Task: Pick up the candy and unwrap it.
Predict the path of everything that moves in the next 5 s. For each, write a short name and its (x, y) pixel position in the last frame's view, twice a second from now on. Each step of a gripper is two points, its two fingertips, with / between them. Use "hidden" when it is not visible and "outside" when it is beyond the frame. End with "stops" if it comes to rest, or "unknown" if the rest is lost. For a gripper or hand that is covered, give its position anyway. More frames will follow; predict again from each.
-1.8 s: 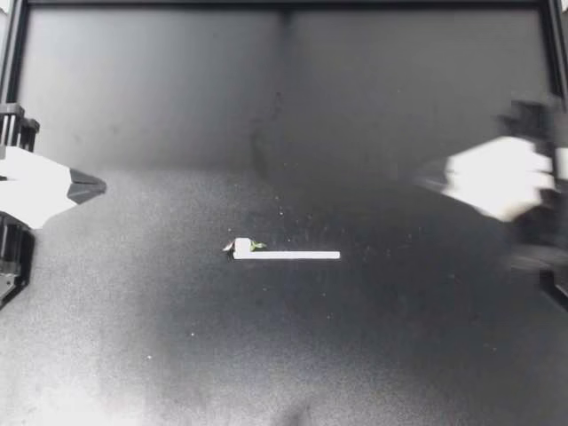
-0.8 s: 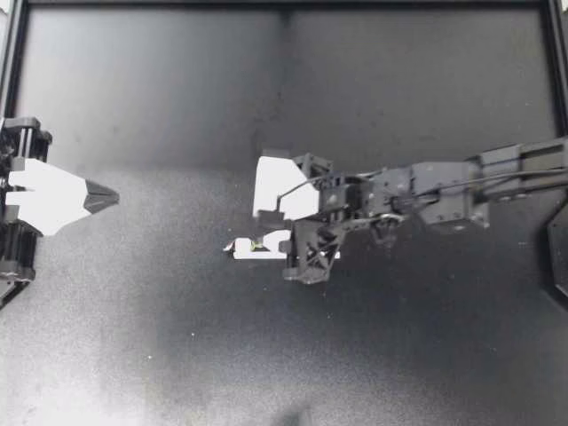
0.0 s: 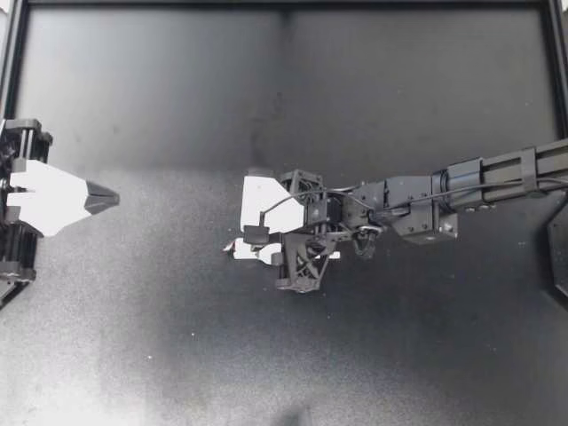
red, white and green candy wrapper: (243, 246) (243, 247) (254, 228) (272, 212) (275, 209) (275, 207) (275, 202) (277, 199) (280, 197) (277, 203) (272, 217)
robot's left gripper: (104, 197)/(104, 198) (105, 197)/(105, 199) (160, 196)/(160, 225) (220, 184)/(220, 232) (247, 185)/(247, 232) (248, 204)/(248, 207) (238, 200)/(238, 200) (249, 197)/(249, 197) (245, 198)/(245, 198) (241, 202)/(241, 202) (239, 205)/(239, 206)
robot's right gripper: (257, 259)/(259, 223) (258, 242)/(258, 241) (276, 221)/(276, 221) (299, 206)/(299, 206) (299, 206)/(299, 206) (300, 206)/(300, 206) (306, 202)/(306, 202) (307, 202)/(307, 202) (309, 203)/(310, 196) (294, 222)/(299, 168) (281, 219)/(287, 168)

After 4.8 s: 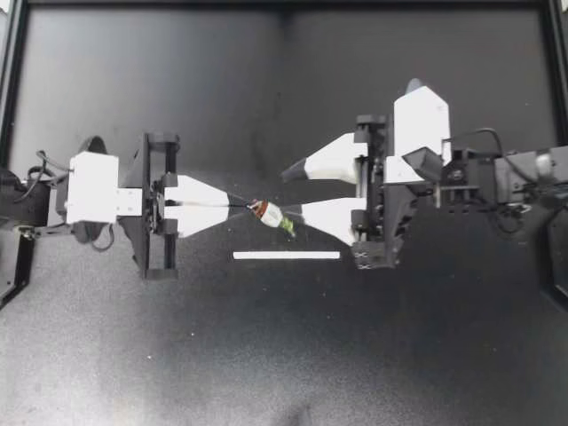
red, white and green candy wrapper: (272, 217) (271, 217) (270, 217) (268, 218) (272, 223) (271, 221) (276, 213) (280, 204) (288, 196) (289, 189) (292, 183)
white oval candy: hidden hidden hidden hidden hidden hidden hidden (274, 263) (251, 312) (249, 319) (249, 319)
robot's left gripper: (239, 205)/(239, 205) (240, 205)/(240, 205) (240, 204)/(240, 204) (237, 205)/(237, 205) (235, 183)/(240, 235) (253, 185)/(260, 235) (256, 165)/(267, 210) (253, 167)/(264, 212) (250, 163)/(258, 209) (236, 164)/(240, 194) (228, 174)/(228, 181)
robot's right gripper: (288, 218)/(293, 164) (275, 222)/(281, 174) (273, 216)/(277, 190) (275, 205)/(275, 204) (281, 208)/(281, 208) (278, 207)/(278, 206) (281, 208)/(281, 208) (292, 201)/(292, 201) (302, 193)/(302, 192) (297, 205)/(301, 176) (302, 212)/(306, 160)

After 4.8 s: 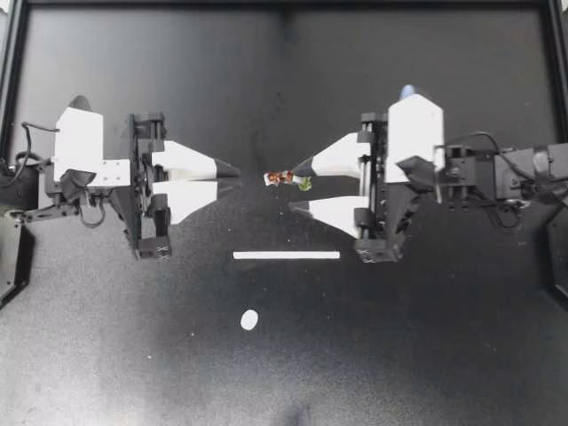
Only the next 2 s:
red, white and green candy wrapper: (288, 179) (299, 189) (309, 197) stops

